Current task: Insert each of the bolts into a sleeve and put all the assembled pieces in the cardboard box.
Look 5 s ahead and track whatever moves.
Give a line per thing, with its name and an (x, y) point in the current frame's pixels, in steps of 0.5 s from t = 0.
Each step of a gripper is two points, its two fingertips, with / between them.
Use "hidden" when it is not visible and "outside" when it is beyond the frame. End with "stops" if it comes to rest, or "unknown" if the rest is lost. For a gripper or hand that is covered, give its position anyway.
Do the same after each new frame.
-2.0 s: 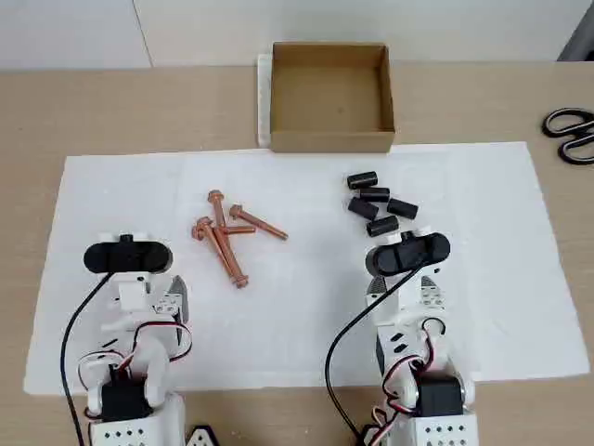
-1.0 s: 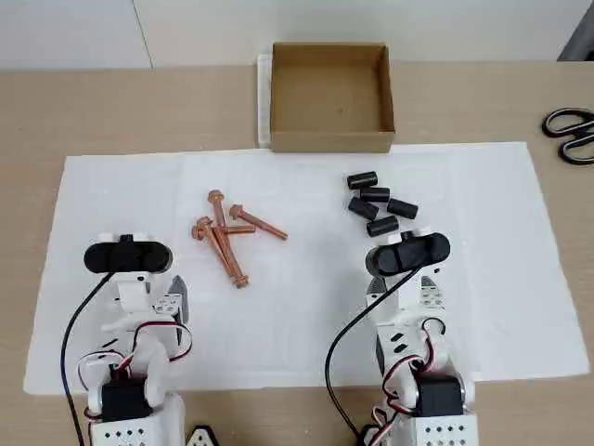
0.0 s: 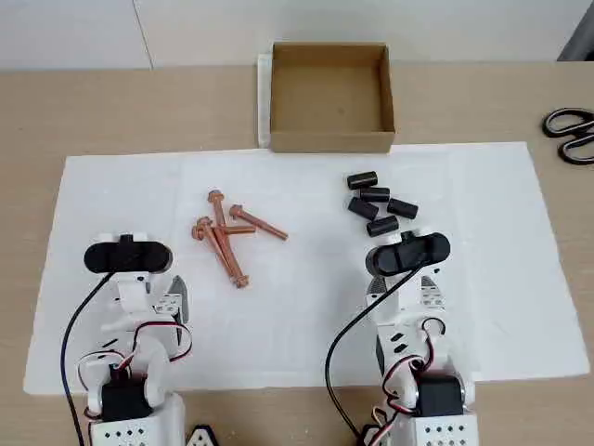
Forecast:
left gripper: (148, 275)/(178, 275) (148, 275)/(178, 275) (148, 275)/(178, 275) (148, 275)/(178, 275) (123, 267)/(154, 265) (76, 243)/(112, 239) (96, 253)/(126, 247) (127, 266)/(156, 262) (117, 265)/(146, 259) stops
right gripper: (379, 269)/(415, 265) (379, 269)/(415, 265) (379, 269)/(415, 265) (379, 269)/(415, 265) (386, 259)/(426, 252) (394, 249)/(437, 237) (391, 260)/(426, 246) (382, 242)/(414, 228) (441, 216)/(467, 195) (399, 226)/(420, 201) (388, 226)/(404, 201)

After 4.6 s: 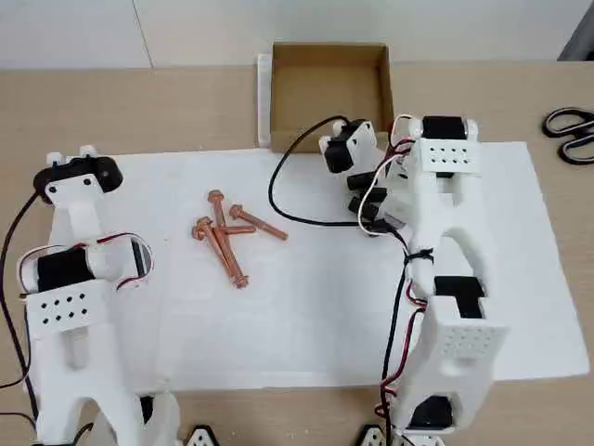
black sleeve: hidden hidden hidden hidden hidden hidden hidden (413, 234) (414, 251) (409, 273) (413, 270)
black sleeve: (382, 226) (382, 226) (386, 237) (398, 306) (405, 353) hidden hidden hidden hidden hidden hidden
right gripper: (391, 228)/(411, 203) (387, 226)/(402, 201) (391, 226)/(407, 203) (397, 227)/(418, 206) (402, 227)/(421, 208) (402, 230)/(422, 214) (401, 234)/(424, 219) (404, 238)/(426, 225) (403, 254)/(426, 246) (398, 276)/(421, 269) (402, 272)/(424, 266)

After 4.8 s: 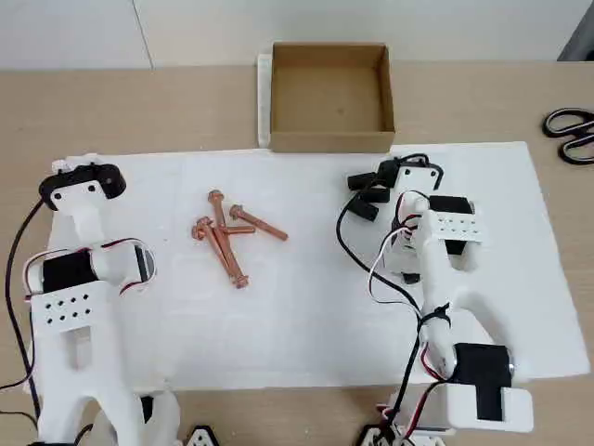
black sleeve: (411, 272) (416, 266) (421, 259) (429, 256) stops
copper bolt: (219, 217) (219, 217) (219, 217) (219, 217) (219, 217) (220, 220) (217, 220) (213, 220) (212, 208) (212, 197) (218, 186)
left gripper: (122, 271)/(151, 265) (119, 270)/(148, 264) (117, 269)/(145, 263) (116, 245)/(147, 238) (177, 229)/(208, 223) (195, 204)/(228, 196) (196, 208)/(225, 200) (198, 216)/(219, 209) (200, 203)/(218, 198) (203, 190)/(218, 186) (207, 174)/(224, 170)
right gripper: (400, 275)/(422, 269) (405, 267)/(427, 262) (410, 259)/(432, 256) (418, 254)/(440, 251) stops

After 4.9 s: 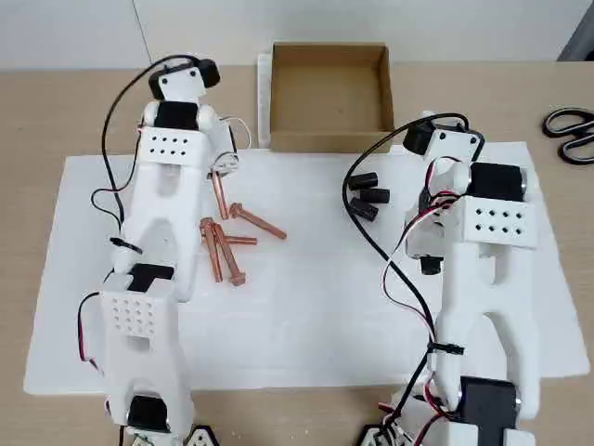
black sleeve: (431, 261) (434, 247) (437, 235) hidden (364, 248) (332, 255) (330, 255) (327, 258) stops
copper bolt: (218, 190) (220, 167) (220, 151) (215, 162) hidden hidden (273, 146) (283, 172) (295, 193) (308, 214) (312, 223)
left gripper: (207, 178)/(224, 174) (208, 158)/(227, 154) (209, 142)/(228, 139) (203, 147)/(225, 143) (205, 115)/(228, 111) (262, 121)/(286, 120) (253, 127)/(277, 124) (263, 156)/(286, 154) (277, 176)/(299, 175) (291, 196)/(313, 197) (296, 203)/(317, 205)
right gripper: (420, 258)/(443, 256) (422, 242)/(446, 238) (417, 233)/(443, 227) (386, 253)/(409, 245) (351, 246)/(374, 239) (317, 252)/(341, 245) (315, 254)/(339, 246) (313, 257)/(337, 249) (311, 259)/(335, 250) stops

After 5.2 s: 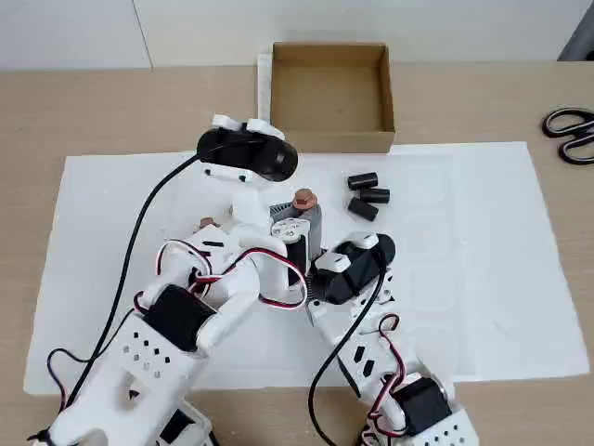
copper bolt: (312, 223) (304, 222) (303, 222) (308, 226) (311, 234) (311, 237) (315, 244) (315, 251) (313, 256) (319, 265) (321, 266)
left gripper: (296, 203)/(317, 205) (290, 201)/(311, 203) (288, 200)/(309, 202) (292, 205)/(313, 207) (296, 215)/(317, 217) (296, 218)/(317, 222) (300, 226)/(321, 230) (298, 234)/(320, 240) (294, 241)/(316, 248) (280, 251)/(310, 260) (208, 200)/(257, 200)

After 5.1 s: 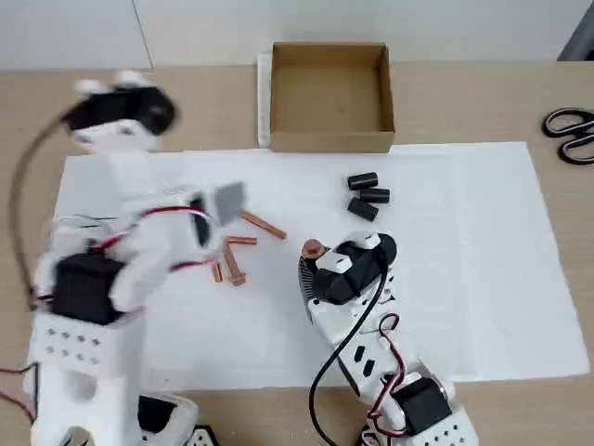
black sleeve: (317, 259) (336, 187) (355, 114) (358, 88) (355, 94) hidden hidden (375, 111) stops
copper bolt: (321, 266) (339, 190) (356, 114) hidden hidden hidden hidden (375, 108) stops
left gripper: (190, 187)/(244, 184) (162, 198)/(217, 195) (133, 209)/(190, 207) (118, 217)/(175, 216) (118, 217)/(175, 216) (118, 217)/(175, 216) (103, 204)/(165, 197) (89, 239)/(155, 229) (100, 252)/(162, 244) (130, 243)/(181, 240) (148, 251)/(193, 249)
right gripper: (301, 258)/(328, 249) (321, 185)/(347, 177) (341, 111)/(365, 105) (346, 85)/(368, 80) (344, 91)/(369, 85) (345, 76)/(387, 65) (362, 27)/(411, 18) (415, 81)/(488, 74) (427, 152)/(502, 145) (407, 216)/(465, 209) (396, 243)/(446, 236)

